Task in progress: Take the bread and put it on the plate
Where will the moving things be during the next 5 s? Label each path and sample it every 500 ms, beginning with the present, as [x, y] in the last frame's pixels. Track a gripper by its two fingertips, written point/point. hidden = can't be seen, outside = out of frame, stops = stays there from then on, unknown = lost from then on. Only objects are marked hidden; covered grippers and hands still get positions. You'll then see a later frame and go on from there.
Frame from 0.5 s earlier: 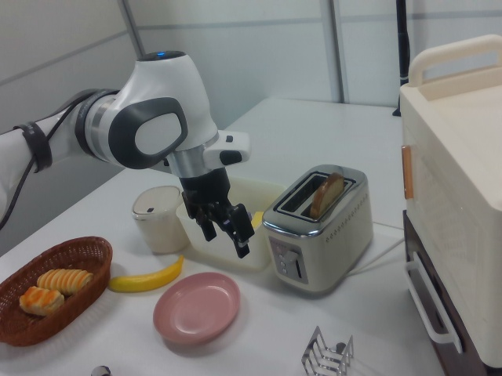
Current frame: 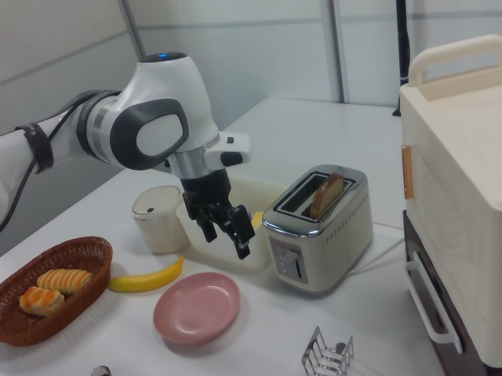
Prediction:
slice of bread: [326, 206] [326, 206] [326, 206] [326, 206] [326, 206] [326, 206] [326, 206] [326, 206] [326, 206] [317, 182] [302, 144]
gripper: [245, 255]/[215, 240] [245, 256]/[214, 241] [246, 256]/[214, 242] [246, 256]/[214, 242] [249, 251]/[217, 237] [258, 231]/[225, 218] [291, 199]/[260, 185] [332, 206]/[302, 192] [335, 202]/[314, 191] [326, 180]/[322, 178] [299, 132]/[296, 130]

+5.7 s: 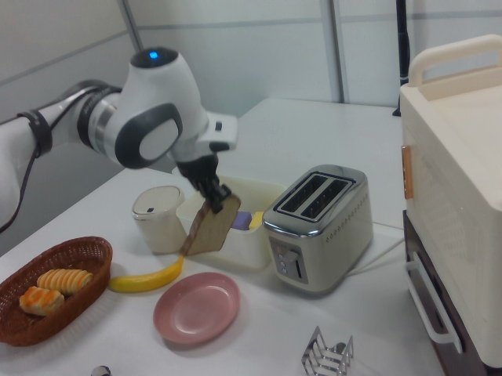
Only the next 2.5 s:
slice of bread: [210, 226] [208, 244] [205, 261] [205, 278] [208, 292] [210, 302]
gripper: [219, 210]/[216, 207] [201, 241]/[199, 238] [197, 257]/[194, 252] [218, 268]/[196, 246] [234, 265]/[206, 246] [225, 257]/[195, 242]

